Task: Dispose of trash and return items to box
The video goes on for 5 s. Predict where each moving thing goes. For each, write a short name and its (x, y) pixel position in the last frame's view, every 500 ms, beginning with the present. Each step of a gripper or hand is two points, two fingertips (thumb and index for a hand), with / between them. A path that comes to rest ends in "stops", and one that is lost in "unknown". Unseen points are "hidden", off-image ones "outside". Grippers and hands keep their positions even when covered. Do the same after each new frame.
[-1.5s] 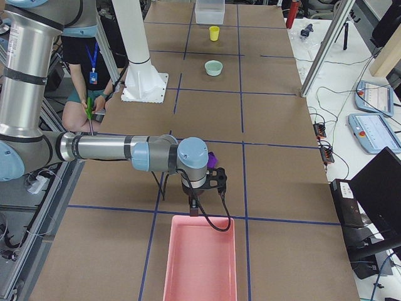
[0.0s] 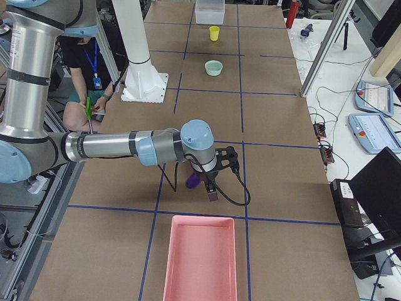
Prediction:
yellow cup: (214, 33) (214, 33) (214, 33) (214, 33) (214, 33) (214, 33) (214, 29) (217, 15) (221, 1) (222, 3) (221, 8)
robot's left gripper: outside outside (232, 0)/(227, 5) (224, 15)/(221, 19) (217, 27)/(217, 29) (215, 31)/(215, 32) (213, 29)/(213, 29) (217, 12)/(217, 13) outside outside (222, 7)/(222, 7)

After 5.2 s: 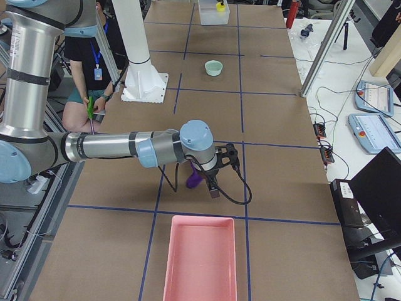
purple cloth: (200, 167) (200, 167) (200, 167) (200, 167) (200, 167) (200, 167) (200, 168) (201, 169) (203, 170) (206, 171) (205, 188)
robot's left gripper: (222, 8)/(222, 8) (222, 8)/(221, 10) (228, 1)/(224, 7) outside/(228, 4) outside/(231, 2) stops
robot's right gripper: (211, 173)/(216, 194) (211, 172)/(217, 193) (214, 159)/(220, 179) (213, 136)/(221, 153) (204, 146)/(210, 161) (199, 159)/(205, 173) (195, 162)/(202, 175) (194, 168)/(198, 176) (199, 166)/(199, 167) (203, 159)/(204, 160) (204, 172)/(204, 173)

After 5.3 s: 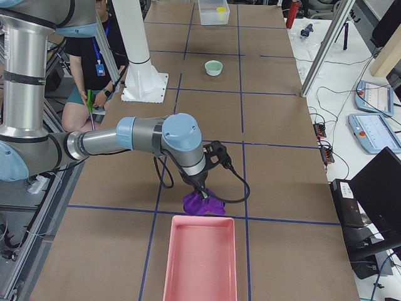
pale green bowl: (214, 68) (214, 68) (214, 68) (214, 68) (214, 68) (214, 68) (214, 68) (218, 58) (223, 45) (229, 32) (223, 23)
purple cloth: (203, 203) (201, 245) (204, 254) stops
robot's left gripper: outside/(234, 2) outside/(234, 2) outside/(236, 1) (238, 11)/(235, 16) (226, 36)/(226, 40) (219, 53)/(219, 57) (213, 61)/(214, 65) (212, 64)/(212, 66) (214, 59)/(214, 59) (229, 29)/(229, 29) (232, 3)/(232, 3)
robot's right gripper: (201, 195)/(202, 196) (200, 234)/(201, 236) (208, 213)/(213, 230) (215, 200)/(221, 224) (218, 197)/(225, 221) stops

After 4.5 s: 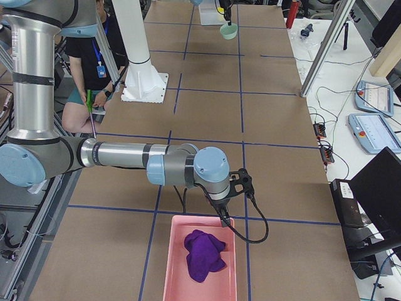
pale green bowl: (229, 31) (223, 22) (217, 13) (211, 4) (210, 8) (210, 11) stops
hand on the right: (94, 102)/(93, 107) (94, 102)/(93, 107) (94, 103)/(93, 108) (93, 103)/(93, 108) (91, 99)/(90, 105) (89, 96)/(88, 103) (88, 95)/(87, 102) (90, 100)/(89, 107) (93, 106)/(92, 112) (94, 108)/(93, 114) (95, 108)/(94, 114)
robot's left gripper: (229, 28)/(229, 28) (232, 3)/(232, 3) outside (213, 1)/(213, 1) (211, 2)/(210, 3) outside/(211, 4) outside outside/(211, 3) stops
robot's right gripper: (218, 197)/(225, 221) (218, 197)/(225, 221) (219, 196)/(227, 220) (220, 196)/(228, 219) (219, 196)/(227, 220) (220, 197)/(227, 220) (221, 194)/(226, 217) (213, 196)/(215, 220) (207, 193)/(208, 216) stops

